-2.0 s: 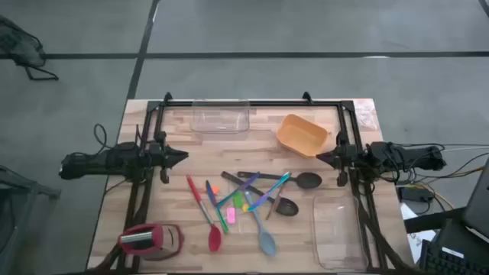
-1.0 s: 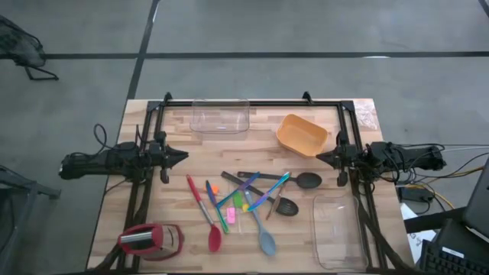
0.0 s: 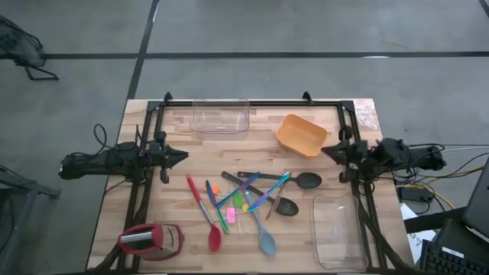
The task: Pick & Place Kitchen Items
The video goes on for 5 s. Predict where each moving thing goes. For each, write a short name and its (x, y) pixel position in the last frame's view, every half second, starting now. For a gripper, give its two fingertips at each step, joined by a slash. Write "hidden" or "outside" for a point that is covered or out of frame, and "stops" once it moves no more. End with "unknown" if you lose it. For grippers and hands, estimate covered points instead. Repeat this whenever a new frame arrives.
iridescent knife: (270, 192) (270, 192) (270, 192) (270, 192) (270, 192) (270, 192) (270, 191) (269, 189) (268, 188) (267, 182) (274, 159)
robot's right gripper: (323, 147)/(323, 147) (323, 142)/(323, 142) (286, 158)/(286, 157) (276, 173)/(276, 164) (273, 193)/(270, 182) (272, 195)/(269, 186) (271, 193)/(269, 187) (270, 190)/(270, 188) (270, 189)/(270, 187) (269, 187)/(269, 185) (272, 160)/(272, 158)

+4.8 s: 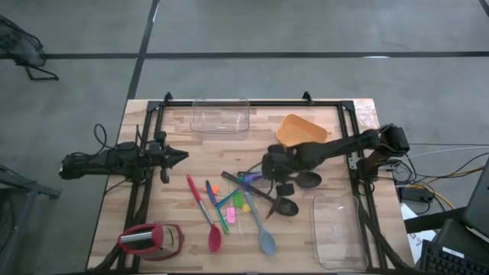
iridescent knife: (269, 173) (280, 139) (296, 127) (300, 128) stops
robot's right gripper: (269, 174)/(269, 172) (281, 142)/(283, 140) (296, 130)/(298, 129) (298, 132)/(300, 130) (299, 134)/(301, 133) (299, 135)/(300, 134) (287, 135)/(290, 130) (255, 173)/(254, 164) (245, 189)/(242, 182) (241, 193)/(238, 187) (239, 195)/(235, 187)

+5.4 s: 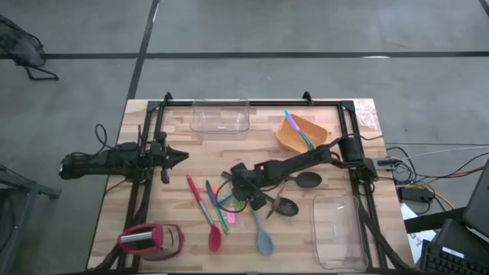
iridescent knife: (239, 190) (241, 190) (241, 187) (252, 171) (273, 146) (290, 131) (299, 126) (300, 128) (301, 131) stops
robot's right gripper: (239, 194)/(236, 189) (238, 191)/(237, 190) (237, 186)/(237, 186) (244, 167)/(244, 167) (269, 144)/(269, 144) (291, 128)/(291, 128) (297, 125)/(298, 124) (298, 127)/(298, 127) (299, 130)/(299, 130) (299, 133)/(300, 132) (297, 136)/(302, 132)

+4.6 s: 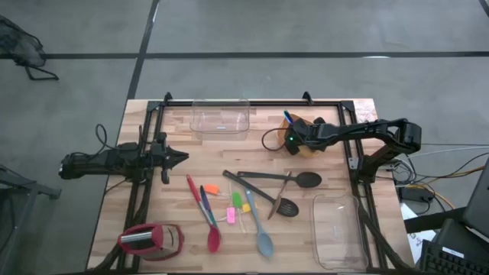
copper knife: (279, 196) (279, 196) (279, 196) (279, 196) (279, 196) (280, 198) (275, 197) (271, 197) (269, 197) (270, 180) (276, 156)
black solid spoon: (283, 179) (283, 179) (283, 179) (283, 179) (283, 179) (286, 180) (290, 182) (295, 183) (302, 180) stops
robot's right gripper: (300, 133)/(301, 133) (295, 137)/(299, 132) (282, 174)/(280, 166) (283, 191)/(281, 186) (282, 196)/(278, 190) (281, 194)/(280, 193) (278, 192)/(277, 190) (274, 194)/(273, 193) (267, 198)/(267, 197) (256, 189)/(256, 188) (265, 153)/(266, 151)

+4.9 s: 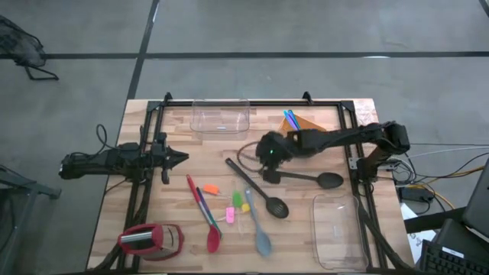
copper knife: (274, 158) (283, 149) (291, 140) (300, 131) stops
robot's right gripper: (260, 161)/(261, 160) (279, 131)/(280, 129) (294, 129)/(296, 128) (298, 133)/(300, 132) (297, 133)/(301, 129) (292, 124)/(297, 118) (277, 131)/(281, 123) (263, 149)/(264, 144) (266, 167)/(267, 160) (281, 176)/(282, 166) (287, 176)/(287, 167)

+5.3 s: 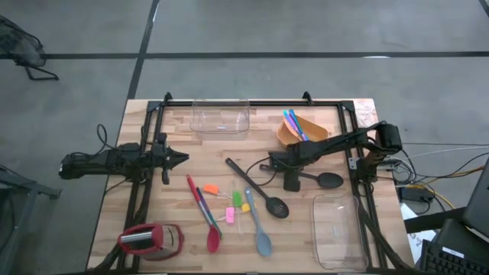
black solid spoon: (305, 176) (303, 174) (290, 170) (288, 174) (298, 191) (309, 205) (323, 228) stops
robot's right gripper: (286, 176)/(287, 169) (283, 174)/(283, 171) (269, 168)/(270, 165) (267, 166)/(269, 162) (280, 179)/(283, 176) (298, 190)/(300, 188) (300, 193)/(300, 193) (269, 187)/(272, 182) (252, 185)/(257, 177) (245, 187)/(248, 180) (244, 182)/(248, 175)

